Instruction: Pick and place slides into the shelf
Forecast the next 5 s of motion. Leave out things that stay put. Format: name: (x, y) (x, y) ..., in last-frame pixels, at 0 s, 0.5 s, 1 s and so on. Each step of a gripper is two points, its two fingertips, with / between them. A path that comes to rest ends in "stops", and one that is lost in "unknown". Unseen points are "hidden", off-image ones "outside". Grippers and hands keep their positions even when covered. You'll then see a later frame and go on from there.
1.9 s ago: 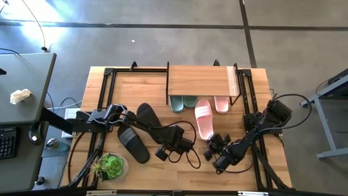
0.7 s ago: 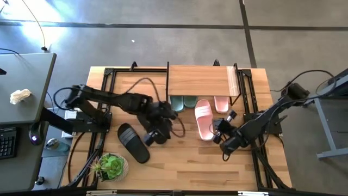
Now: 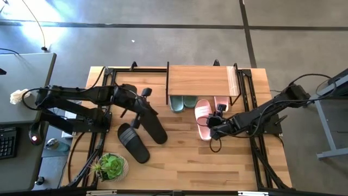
pink slide: (204, 120) (204, 120) (205, 118) (208, 111) (207, 103) stops
robot's right gripper: (208, 118)/(209, 115) (207, 114)/(208, 110) (210, 110)/(210, 110) (214, 104)/(214, 104) (212, 98)/(212, 98) (212, 99)/(213, 97) (208, 104)/(210, 101) (217, 121)/(217, 120) (218, 131)/(218, 131) (216, 126)/(216, 126) (211, 124)/(211, 124)

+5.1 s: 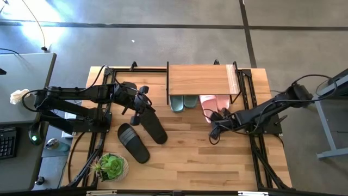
pink slide: (208, 104) (208, 102) (207, 101) (207, 97) (207, 93) stops
robot's right gripper: (211, 124)/(211, 124) (216, 131)/(216, 131) (212, 124)/(212, 124) (208, 116)/(208, 116) (208, 111)/(208, 111) (208, 111)/(208, 111) (189, 118)/(189, 118) (179, 115)/(179, 115) (176, 113)/(176, 113) (176, 111)/(176, 111) (180, 115)/(180, 115)

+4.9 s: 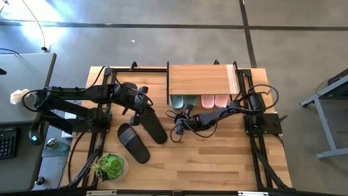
robot's left gripper: (155, 112)/(155, 112) (154, 112)/(154, 112) (154, 112)/(154, 112) (154, 112)/(154, 112) (152, 117)/(152, 117) (141, 108)/(141, 108) (139, 102)/(140, 103) (136, 105)/(141, 107) (140, 109)/(144, 111) (144, 111)/(146, 112) (141, 108)/(143, 111)
robot's right gripper: (177, 115)/(177, 115) (187, 112)/(187, 112) (190, 109)/(190, 109) (193, 110)/(193, 110) (192, 116)/(192, 116) (187, 126)/(187, 126) (187, 129)/(187, 129) (187, 131)/(187, 131) (188, 132)/(188, 132) (188, 132)/(188, 132) (181, 139)/(181, 139)

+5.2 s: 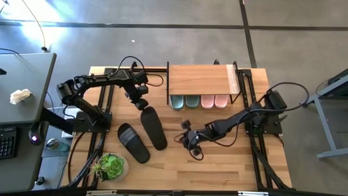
black slide with striped strap: (154, 128) (153, 128) (153, 128) (154, 129) (154, 129) (153, 127) (152, 127) (152, 125) (151, 123) (153, 119) (162, 107)
robot's left gripper: (140, 108)/(143, 110) (141, 108)/(143, 111) (141, 109)/(144, 112) (141, 110)/(144, 112) (142, 110)/(145, 112) (143, 110)/(146, 112) (143, 110)/(146, 112) (143, 110)/(146, 112) (144, 109)/(146, 112) (147, 106)/(149, 109) (147, 95)/(148, 97)
robot's right gripper: (180, 140)/(180, 139) (174, 137)/(172, 132) (171, 140)/(168, 136) (169, 146)/(167, 142) (168, 150)/(166, 147) (164, 148)/(161, 146) (162, 147)/(160, 144) (161, 141)/(159, 138) (159, 138)/(157, 135) (158, 131)/(158, 130) (157, 124)/(158, 123)

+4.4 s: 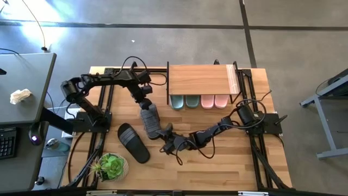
black slide with striped strap: (151, 121) (160, 110) (170, 98) (180, 89) (195, 89) (209, 89) (203, 90) (196, 91) (192, 93) (191, 99) (186, 105)
robot's left gripper: (146, 108)/(148, 110) (148, 98)/(149, 100) (142, 87)/(142, 89) (143, 81)/(143, 83) (158, 86)/(158, 89) (173, 94)/(172, 99) (180, 93)/(177, 100) (180, 95)/(178, 100) (179, 99)/(179, 101) (177, 105)/(177, 105) (170, 114)/(170, 114)
robot's right gripper: (158, 133)/(158, 132) (157, 126)/(158, 124) (162, 113)/(163, 112) (192, 87)/(193, 85) (226, 82)/(227, 81) (228, 87)/(229, 86) (223, 89)/(224, 88) (214, 87)/(215, 86) (209, 87)/(210, 86) (209, 97)/(211, 93) (218, 120)/(219, 111)

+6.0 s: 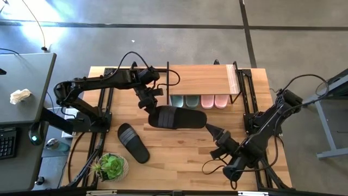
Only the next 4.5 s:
black slide with striped strap: (177, 118) (176, 117) (175, 117) (175, 119) (175, 121) (174, 124) (176, 121) (179, 119) (187, 105) (203, 84)
robot's left gripper: (158, 119)/(158, 119) (158, 119)/(158, 119) (156, 120)/(156, 120) (156, 120)/(156, 120) (156, 122)/(156, 122) (156, 123)/(156, 124) (159, 122)/(156, 124) (163, 107)/(159, 110) (164, 96)/(160, 100) (164, 93)/(159, 98)
robot's right gripper: (206, 126)/(206, 124) (203, 121)/(202, 120) (201, 123)/(200, 121) (202, 126)/(201, 124) (201, 124)/(200, 122) (198, 124)/(197, 123) (198, 126)/(198, 125) (201, 125)/(201, 124) (205, 111)/(205, 109) (215, 95)/(216, 94)

